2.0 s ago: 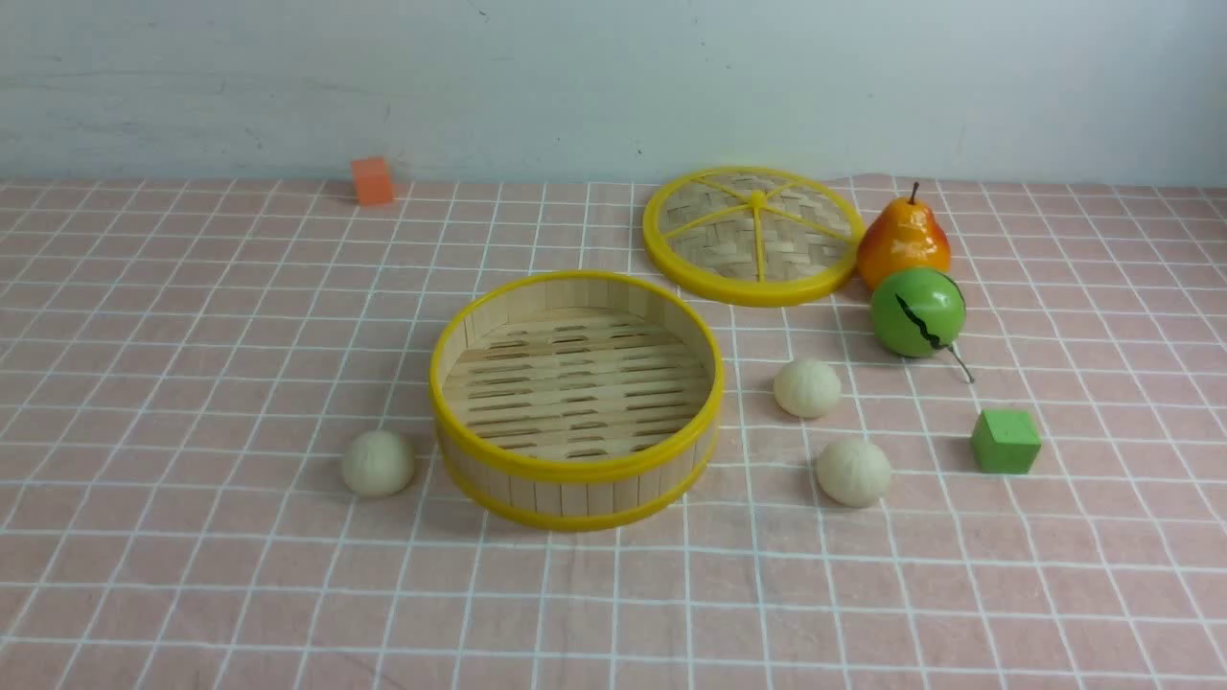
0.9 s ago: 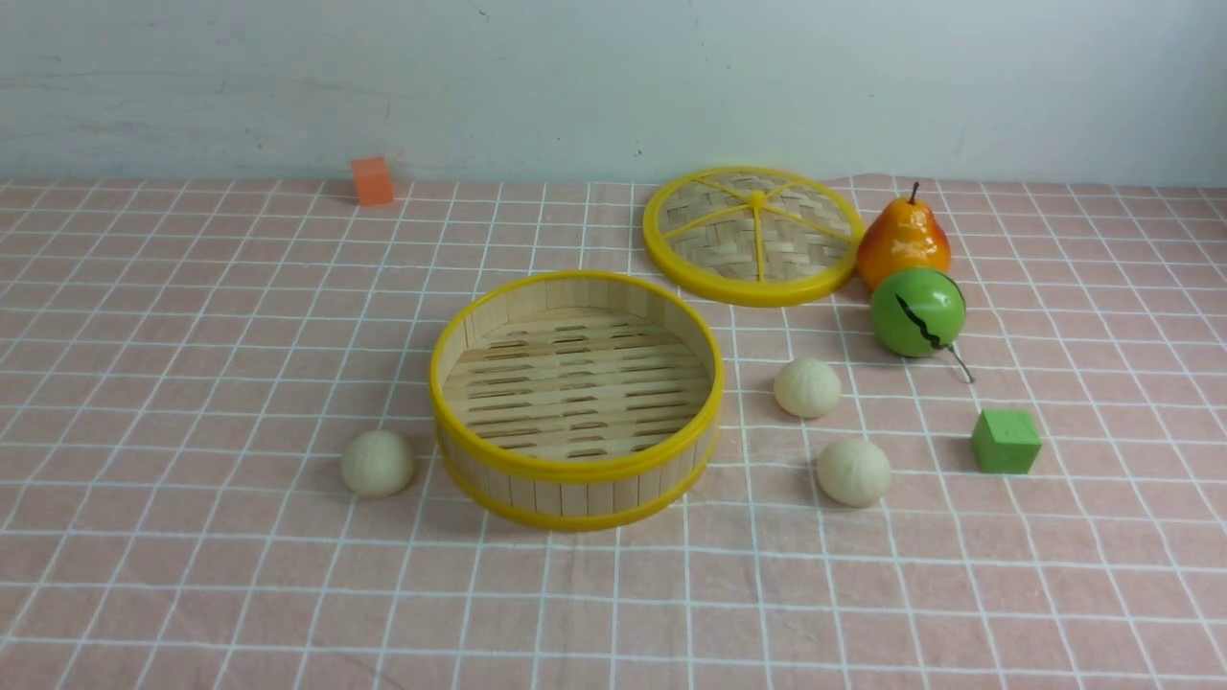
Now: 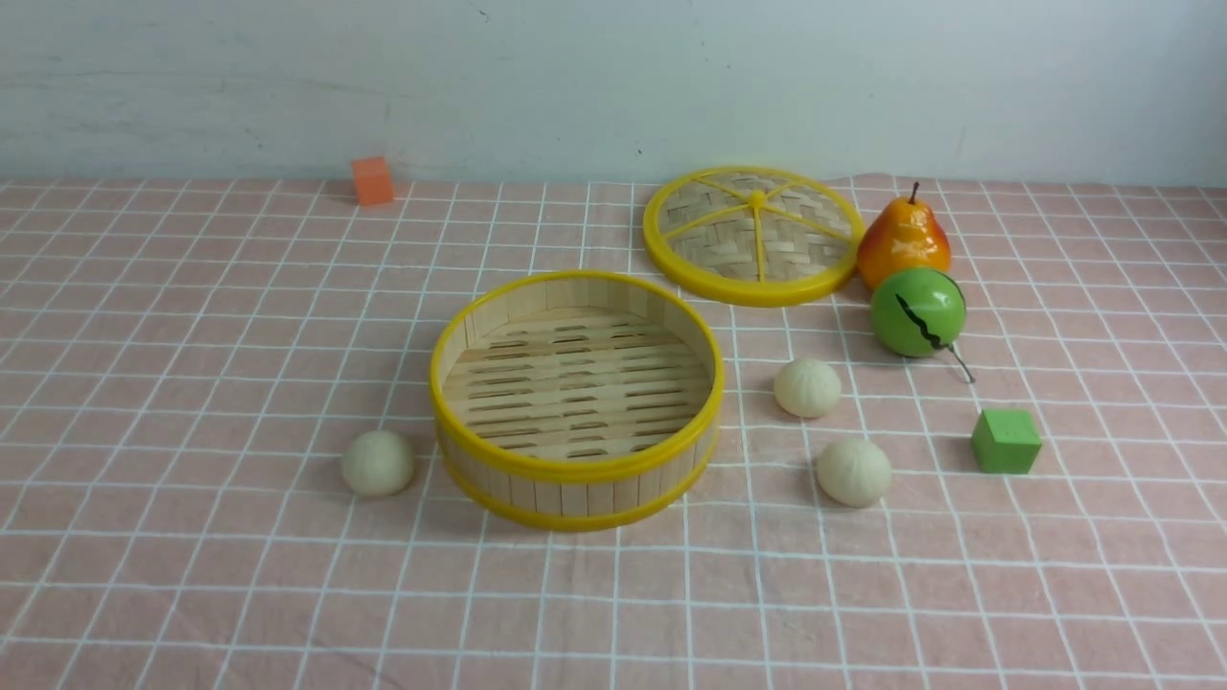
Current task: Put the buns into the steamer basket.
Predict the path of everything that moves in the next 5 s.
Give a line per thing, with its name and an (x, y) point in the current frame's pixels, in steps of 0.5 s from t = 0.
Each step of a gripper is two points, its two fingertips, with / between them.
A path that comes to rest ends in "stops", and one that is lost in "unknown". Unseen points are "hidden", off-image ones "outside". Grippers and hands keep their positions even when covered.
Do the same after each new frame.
white bun: (378, 462) (378, 462) (378, 462) (378, 462) (378, 462) (420, 332) (544, 391) (527, 378) stops
white bun: (853, 471) (853, 471) (853, 471) (853, 471) (853, 471) (853, 471) (853, 471) (853, 471) (853, 471) (811, 441) (634, 337)
robot's left gripper: outside outside outside (360, 395)/(361, 395) (339, 440)/(402, 441) (414, 325)/(415, 325) (544, 388)/(556, 391) (434, 226)/(519, 247) (160, 324)/(160, 324) outside (4, 483)/(4, 483)
robot's right gripper: outside outside outside (1118, 618)/(1120, 617) (1072, 627)/(1074, 626) (1071, 623)/(1073, 622) (1067, 631)/(1069, 630) (1024, 508)/(1041, 499) (860, 458)/(910, 422) (859, 416)/(862, 414) (612, 360)/(616, 357)

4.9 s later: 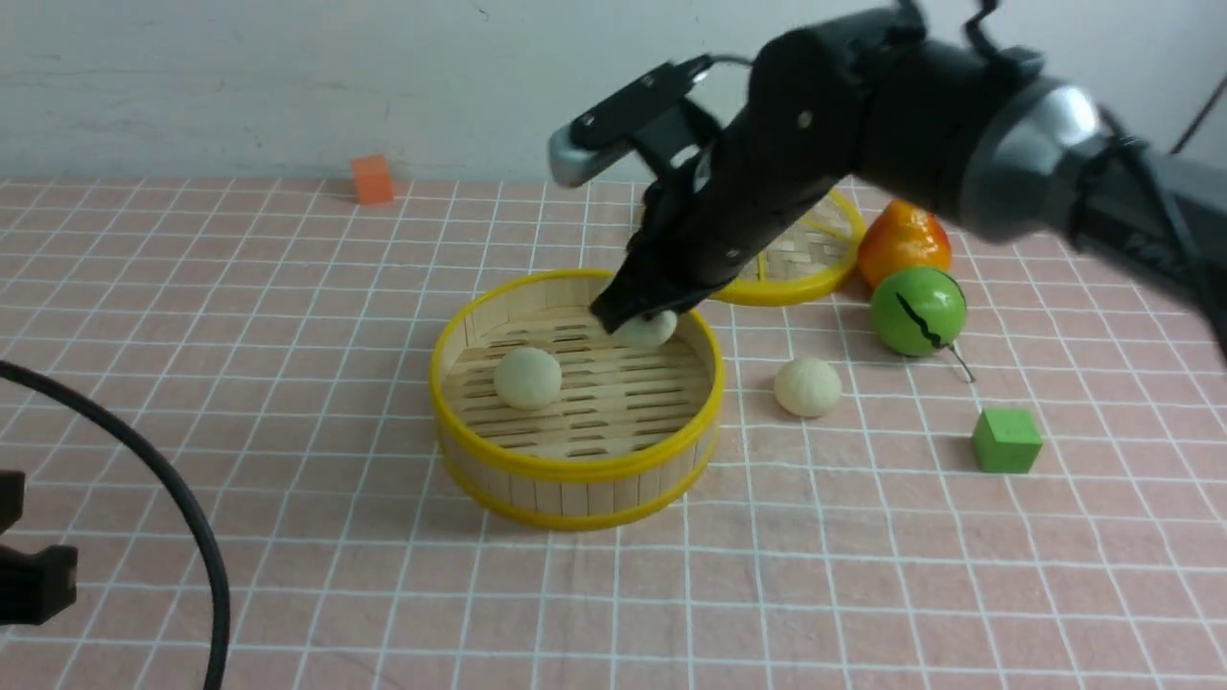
white bun: (642, 318) (600, 414) (609, 402) stops
white bun: (807, 387) (807, 387) (808, 388) (794, 368) (706, 287) (601, 342) stops
robot's left gripper: outside (5, 485)/(5, 485) (8, 487)/(8, 487) (11, 481)/(12, 481) (17, 474)/(17, 474) (29, 476)/(32, 476) (31, 475)/(35, 475) (29, 474)/(37, 475) (27, 474)/(39, 475) (23, 478)/(39, 480) (18, 485)/(38, 487)
robot's right gripper: (643, 296)/(646, 293) (556, 410)/(610, 362) (763, 329)/(819, 302) (799, 397)/(823, 384) (682, 250)/(685, 247) (590, 356)/(620, 322) outside outside (1077, 651)/(1078, 650) outside outside

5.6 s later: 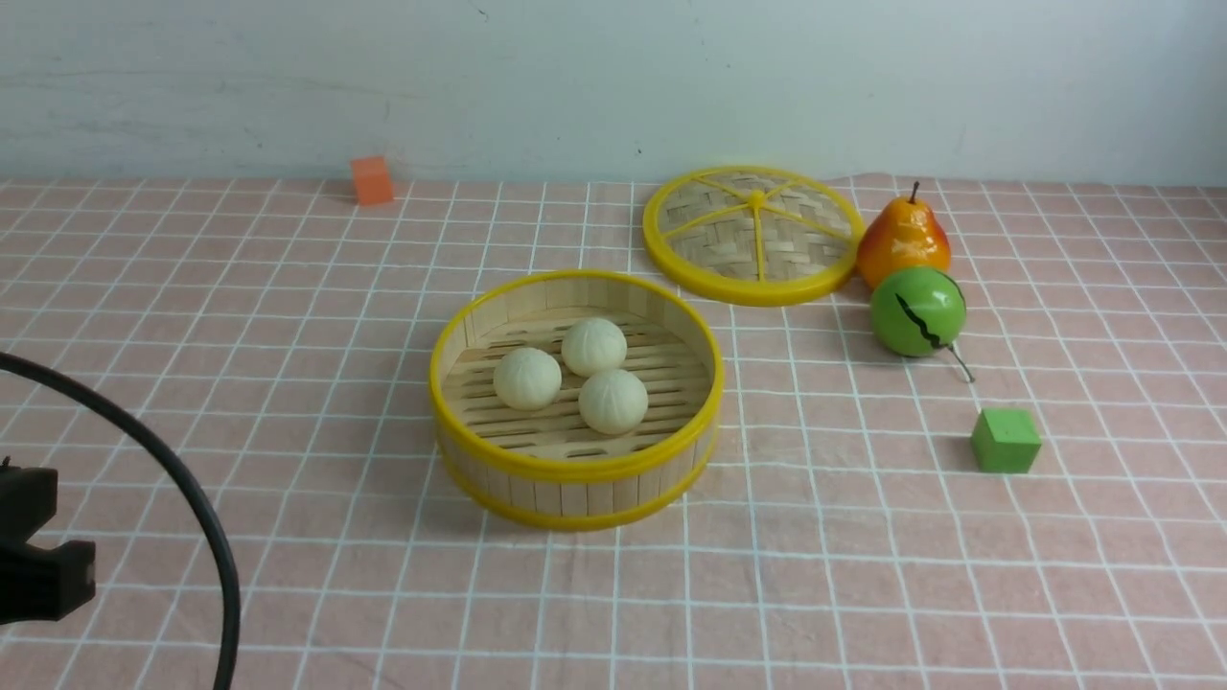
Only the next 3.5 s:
robot's left gripper: (14, 488)/(39, 491) outside outside outside stops

